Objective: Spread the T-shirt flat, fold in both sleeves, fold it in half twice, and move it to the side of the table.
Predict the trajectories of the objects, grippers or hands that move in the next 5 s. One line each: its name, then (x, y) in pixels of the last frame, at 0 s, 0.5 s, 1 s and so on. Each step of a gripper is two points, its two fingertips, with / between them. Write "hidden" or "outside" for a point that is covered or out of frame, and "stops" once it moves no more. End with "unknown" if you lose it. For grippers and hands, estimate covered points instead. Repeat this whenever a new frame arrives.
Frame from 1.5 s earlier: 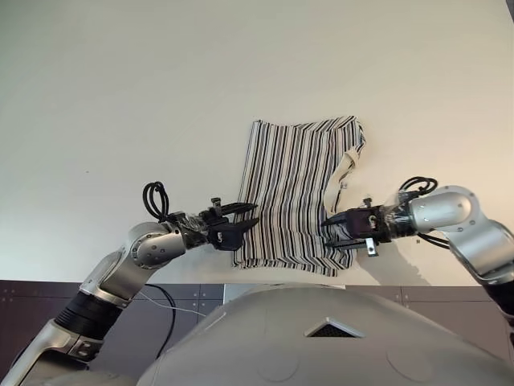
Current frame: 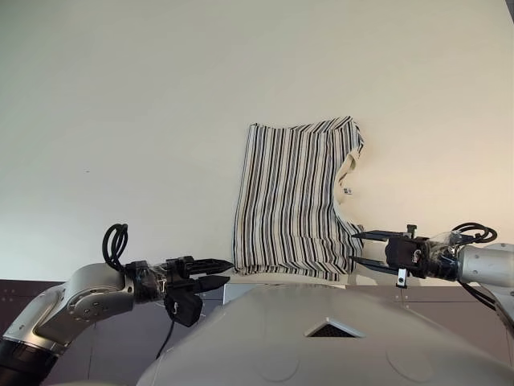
striped T-shirt: (296, 200) (296, 200) (296, 200) (295, 199) (293, 199) (292, 199) (292, 199) (292, 198) (306, 209) (310, 195) (313, 182)
left gripper: (234, 265)/(230, 278) (241, 254)/(237, 271) (247, 261)/(244, 272) (241, 257)/(239, 263) (235, 255)/(231, 261) (232, 254)/(229, 261) (230, 255)/(227, 261) (231, 253)/(227, 258) (250, 226)/(247, 234) (254, 154)/(260, 166) (258, 81)/(272, 97)
right gripper: (351, 236)/(349, 257) (350, 237)/(349, 260) (348, 243)/(347, 265) (335, 256)/(337, 276) (330, 250)/(337, 272) (322, 243)/(333, 267) (313, 235)/(328, 261) (312, 243)/(328, 257) (333, 258)/(343, 277) (343, 211)/(347, 223) (352, 164)/(352, 170)

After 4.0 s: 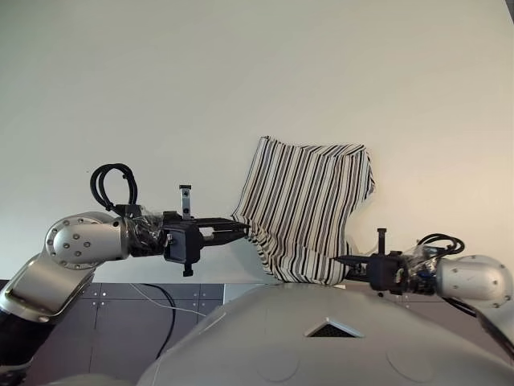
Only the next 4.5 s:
striped T-shirt: (306, 209) (310, 195) (313, 182) (314, 179) (315, 175) (360, 163) (467, 148) (512, 141) stops
left gripper: (250, 226)/(247, 234) (254, 154)/(260, 166) (258, 81)/(272, 97) (266, 142)/(271, 164) (268, 193)/(268, 209) (268, 181)/(270, 198) (265, 152)/(273, 171) (229, 83)/(250, 96) (197, 57)/(220, 57) (201, 45)/(223, 44)
right gripper: (333, 258)/(343, 277) (343, 211)/(347, 223) (352, 164)/(352, 170) (342, 156)/(343, 171) (316, 156)/(310, 180) (326, 148)/(317, 169) outside outside (376, 78)/(349, 80) (364, 76)/(338, 77)

